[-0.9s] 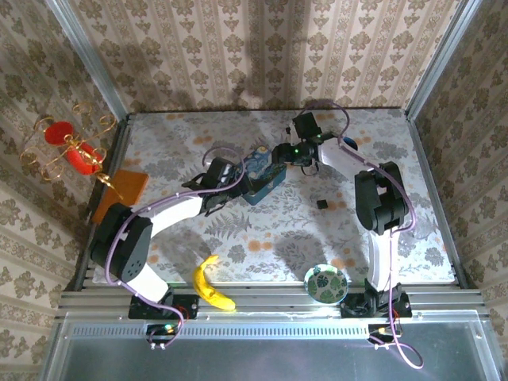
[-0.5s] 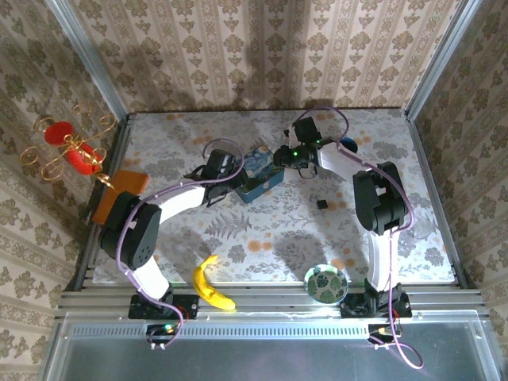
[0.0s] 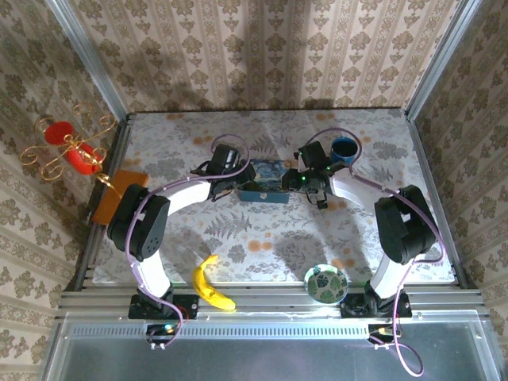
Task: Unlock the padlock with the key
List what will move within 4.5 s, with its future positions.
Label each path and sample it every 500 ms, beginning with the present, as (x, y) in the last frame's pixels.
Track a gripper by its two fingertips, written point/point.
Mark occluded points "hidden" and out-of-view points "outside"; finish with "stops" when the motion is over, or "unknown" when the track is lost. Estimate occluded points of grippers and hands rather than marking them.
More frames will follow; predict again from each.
left gripper: (250, 182)/(246, 179) (249, 185)/(245, 182) (239, 175)/(236, 171) (159, 201)/(186, 188) (130, 207)/(169, 195) (134, 200)/(174, 195) (139, 192)/(180, 190) (144, 179)/(184, 180) (145, 179)/(185, 182) (147, 179)/(186, 185)
right gripper: (285, 188)/(285, 182) (289, 186)/(289, 180) (301, 176)/(302, 170) (327, 188)/(359, 186) (343, 190)/(387, 192) (351, 185)/(393, 190) (351, 181)/(394, 189) (350, 178)/(392, 188) (343, 177)/(384, 182) (335, 175)/(375, 176)

